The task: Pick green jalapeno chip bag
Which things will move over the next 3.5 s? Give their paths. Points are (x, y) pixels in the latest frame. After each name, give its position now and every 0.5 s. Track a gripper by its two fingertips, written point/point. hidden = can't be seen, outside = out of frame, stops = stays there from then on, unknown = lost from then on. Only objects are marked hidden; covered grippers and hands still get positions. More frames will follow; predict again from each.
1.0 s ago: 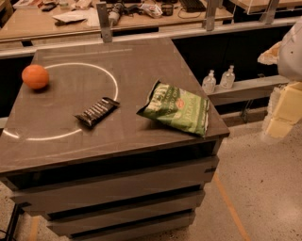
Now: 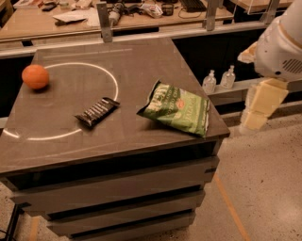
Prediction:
green jalapeno chip bag: (176, 108) (176, 108) (176, 108) (176, 110) (175, 111) (172, 111) (175, 101) (180, 87)
robot gripper: (246, 132)/(238, 58) (219, 125)/(213, 60) (201, 122)/(196, 65) (190, 129)/(184, 83) (178, 137)/(173, 100) (176, 130)/(173, 112) (179, 119)/(177, 107) (185, 105)/(182, 94)

